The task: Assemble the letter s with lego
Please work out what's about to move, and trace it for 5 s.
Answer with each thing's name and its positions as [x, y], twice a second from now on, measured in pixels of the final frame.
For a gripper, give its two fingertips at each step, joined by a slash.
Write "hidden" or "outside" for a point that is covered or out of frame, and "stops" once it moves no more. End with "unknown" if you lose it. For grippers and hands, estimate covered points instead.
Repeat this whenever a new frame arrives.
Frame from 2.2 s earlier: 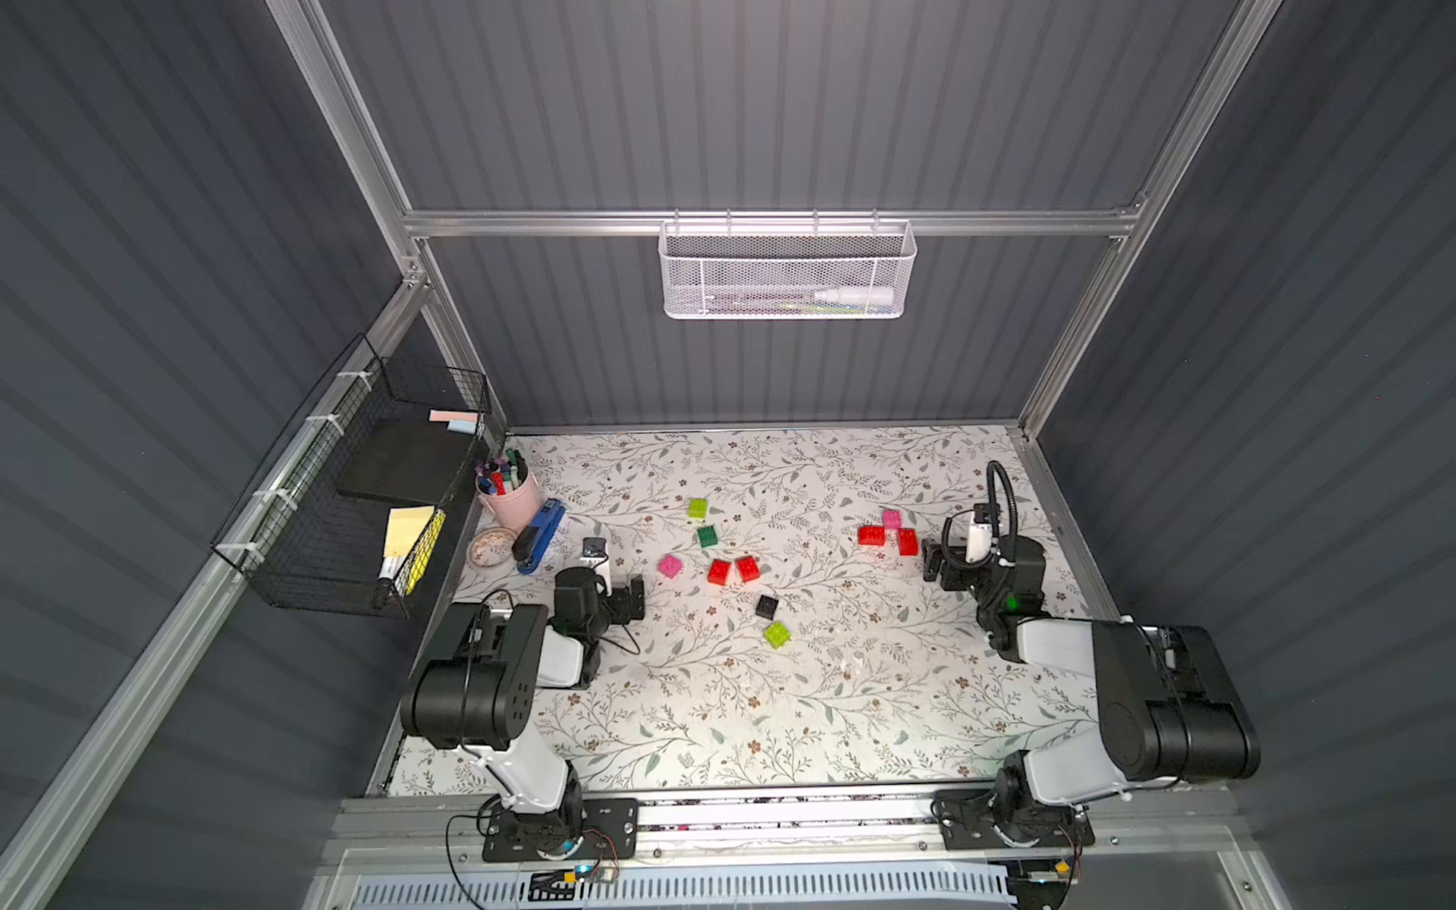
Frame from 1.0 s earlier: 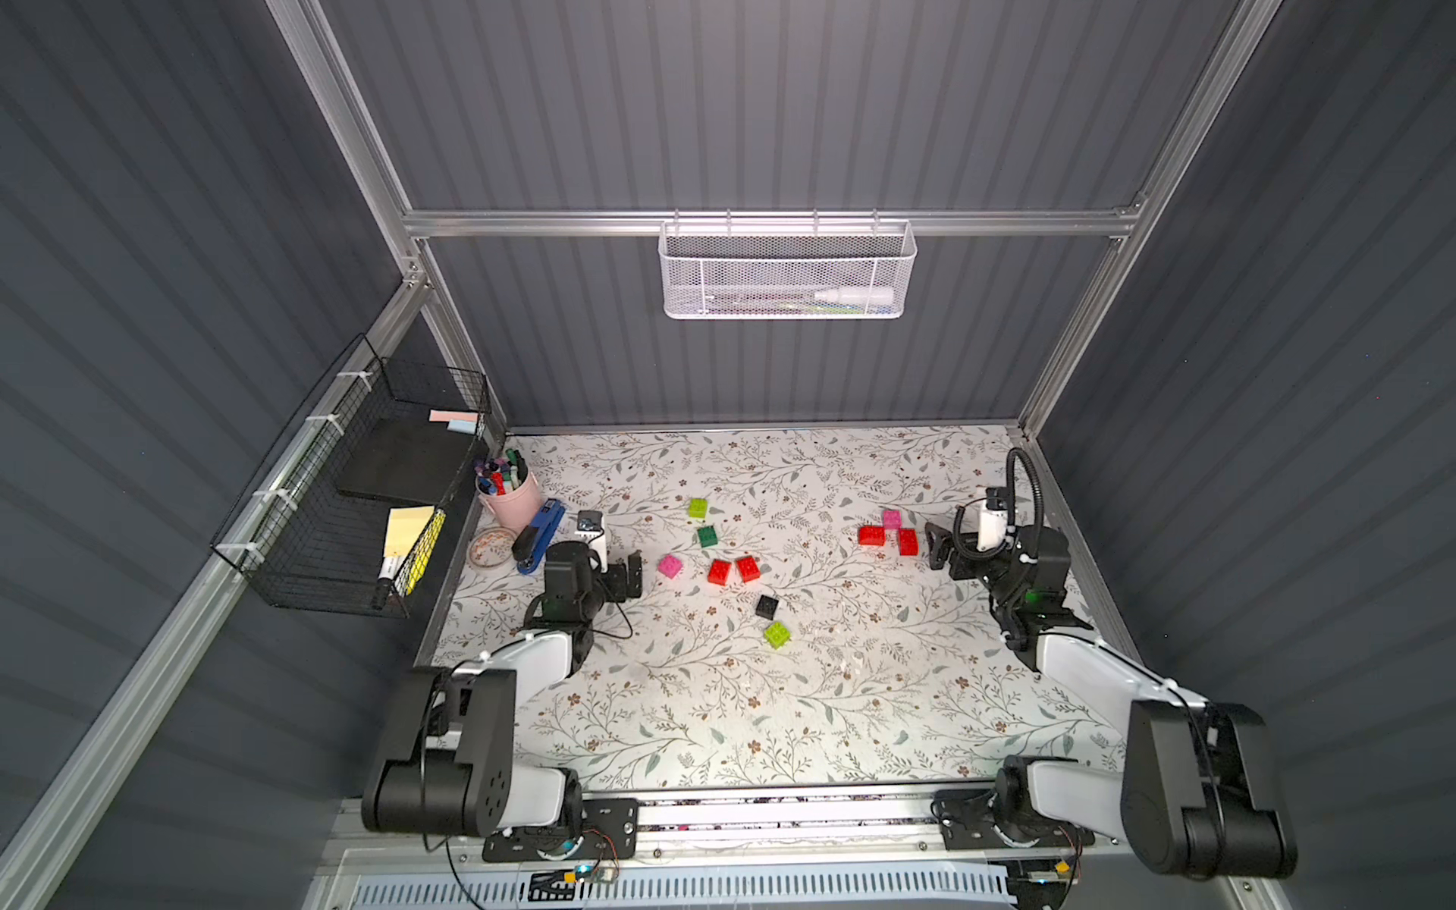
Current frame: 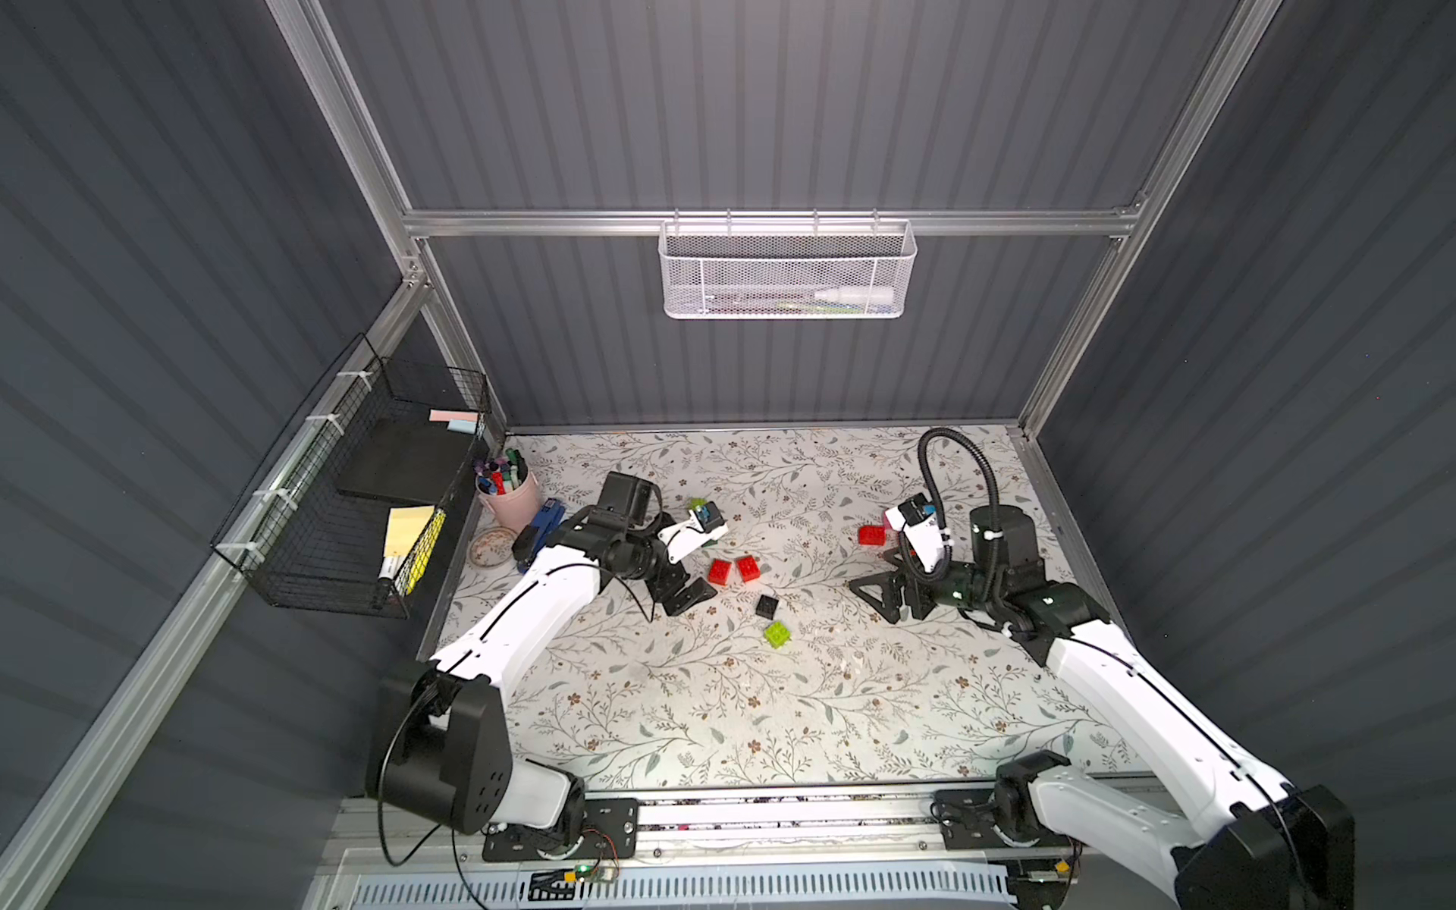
robot's left gripper: [691, 547]/[715, 594] [728, 541]/[734, 589] [744, 540]/[741, 584] [750, 540]/[746, 578] [763, 536]/[759, 570] [763, 542]/[761, 570] [756, 553]/[755, 576] [763, 546]/[763, 563] [766, 545]/[767, 562] [764, 535]/[768, 569] [735, 517]/[766, 556]

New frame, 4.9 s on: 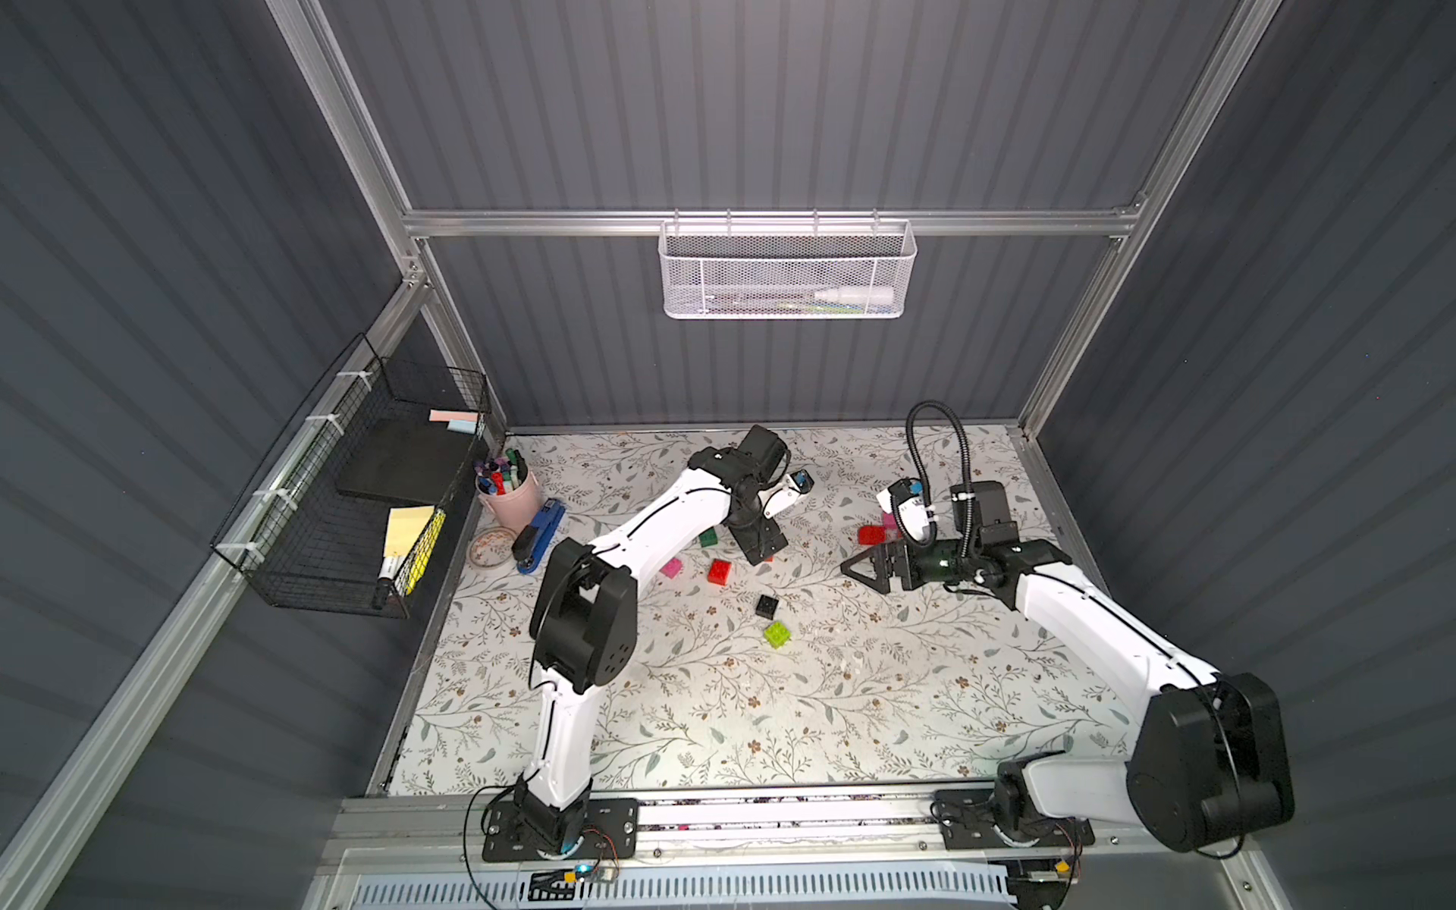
robot's left gripper: [743, 514]/[769, 554] [717, 544]/[758, 576] [747, 584]/[787, 605] [754, 601]/[779, 613] [758, 604]/[775, 611] [765, 581]/[782, 587] [768, 554]/[785, 558] stops

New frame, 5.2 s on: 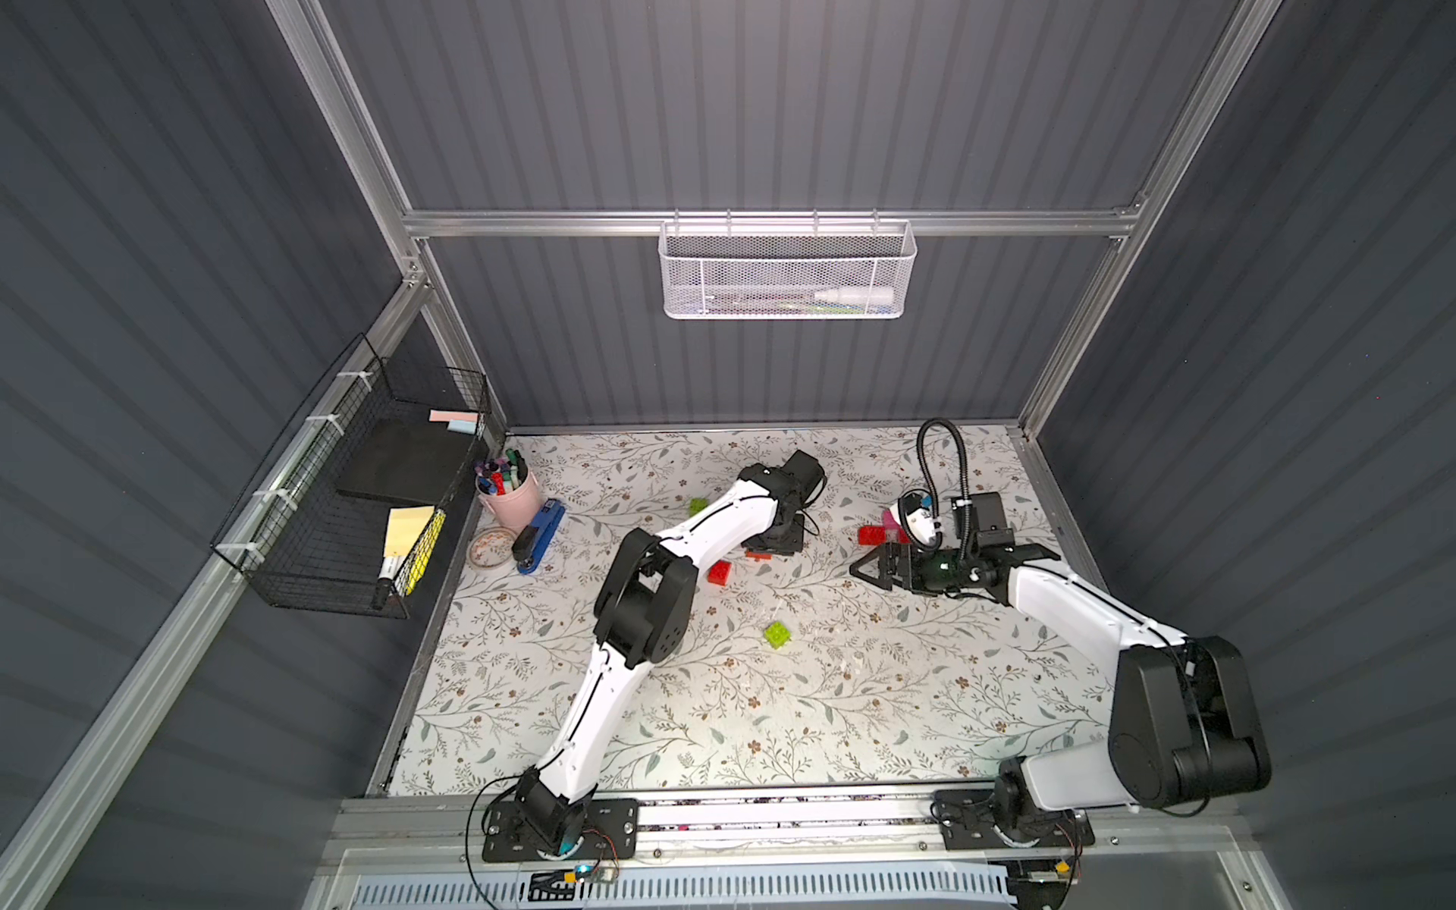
robot's left gripper: [762, 547]/[779, 548] [761, 548]/[778, 549] [759, 546]/[776, 548] [754, 546]/[774, 548] [749, 541]/[776, 544] [735, 528]/[776, 535] [691, 545]/[733, 546] [690, 513]/[727, 516] [687, 498]/[717, 503] [688, 505]/[708, 508] [691, 507]/[706, 510]

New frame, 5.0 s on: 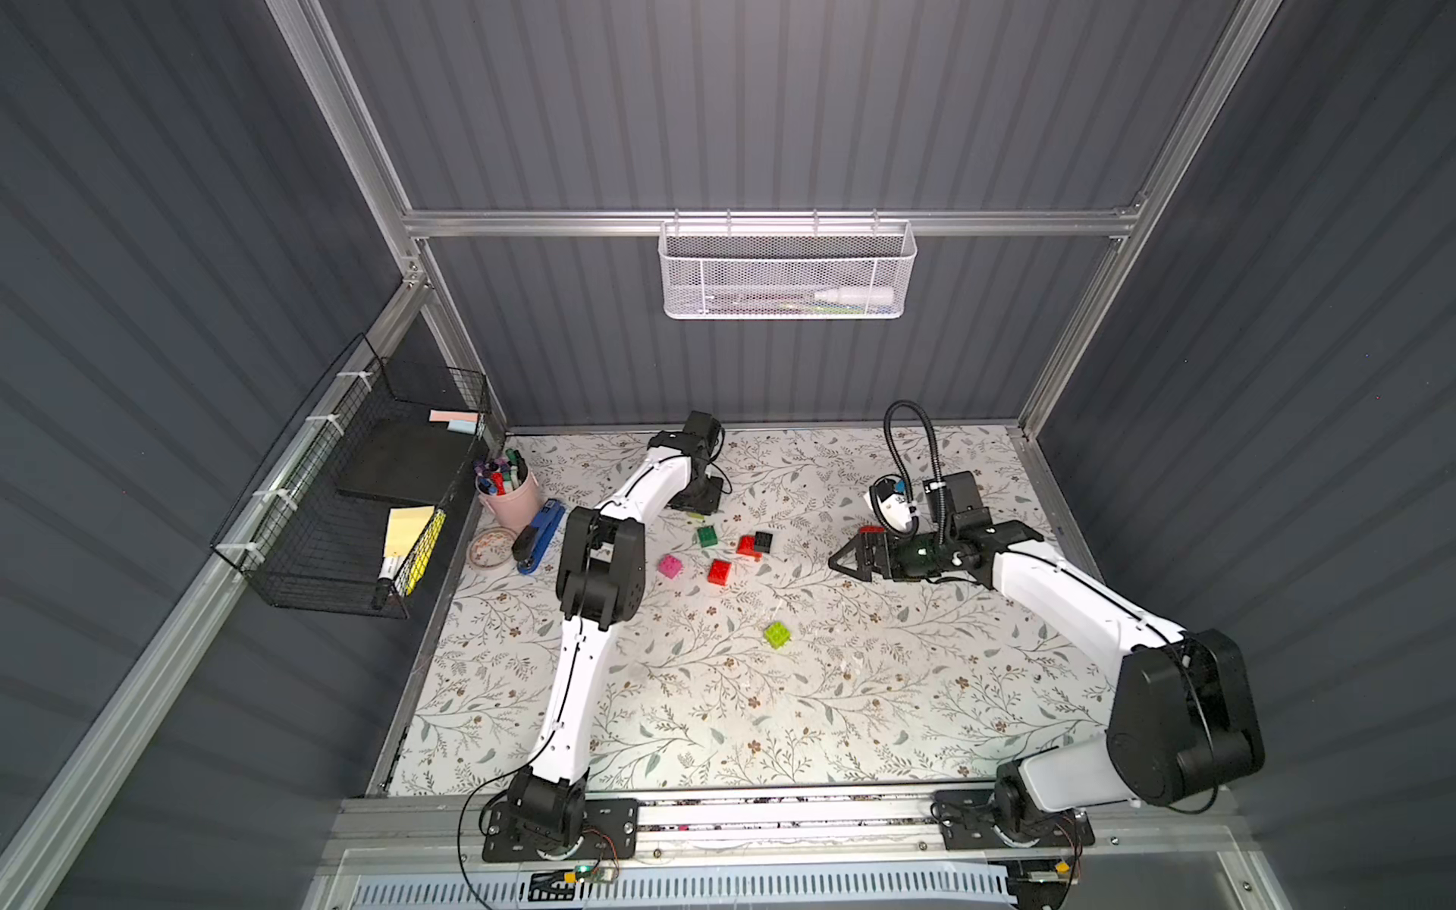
lime green lego brick: [698, 507] hidden hidden hidden hidden [749, 537] hidden hidden hidden hidden hidden
robot's left gripper: [691, 507]/[706, 510] [710, 502]/[726, 504] [741, 531]/[758, 534] stops

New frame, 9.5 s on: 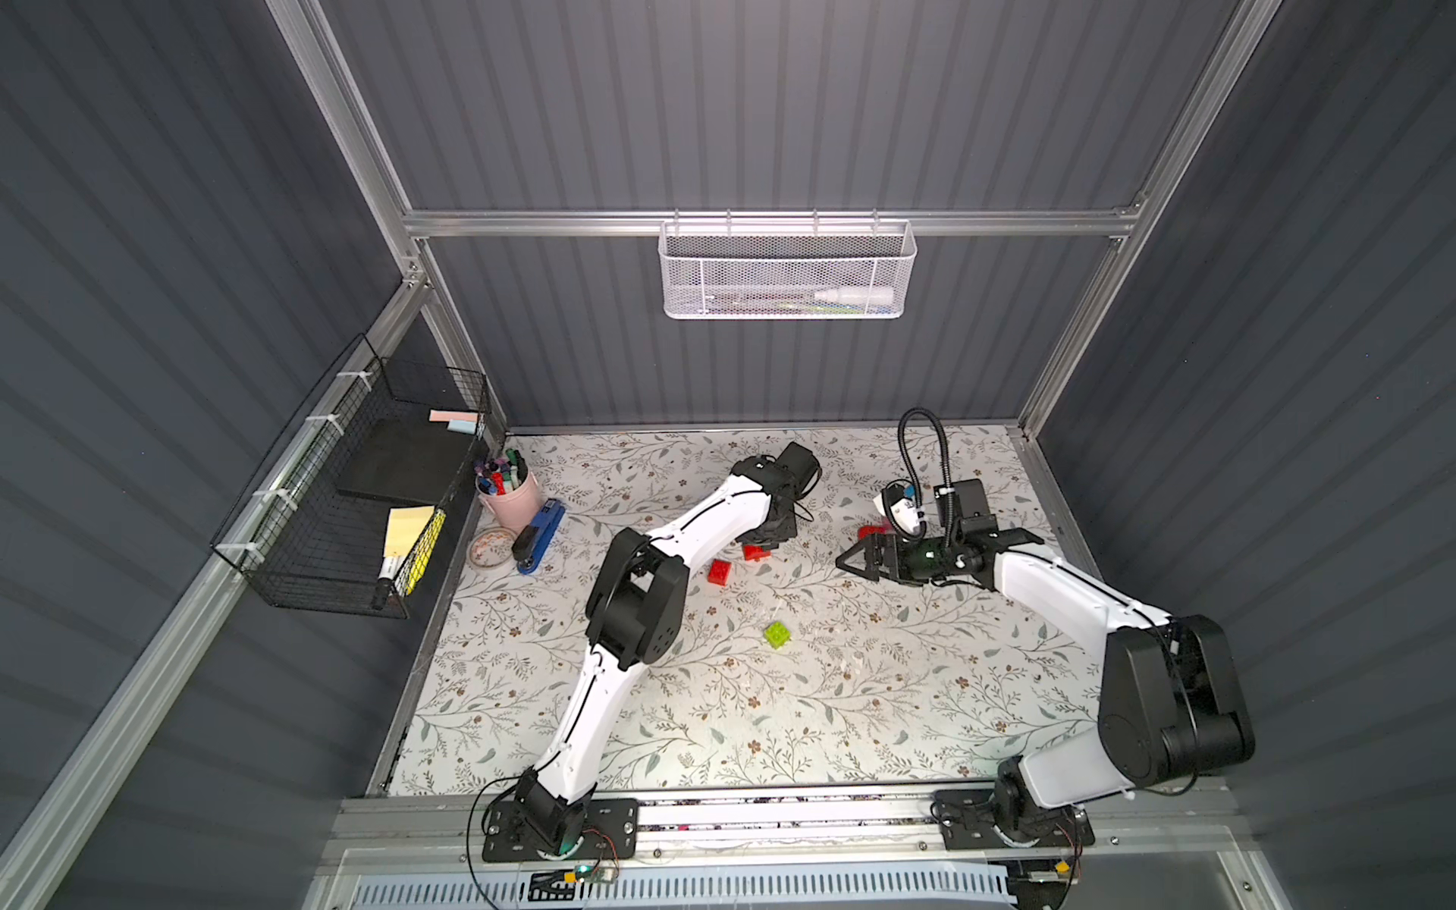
robot's right gripper: [838, 563]/[867, 568] [838, 565]/[865, 571] [836, 559]/[862, 566] [835, 559]/[860, 566] [835, 559]/[859, 566] [835, 561]/[860, 569] [836, 562]/[861, 569] [837, 562]/[862, 569] [838, 563]/[863, 570] [838, 564]/[863, 571] [821, 539]/[846, 541]

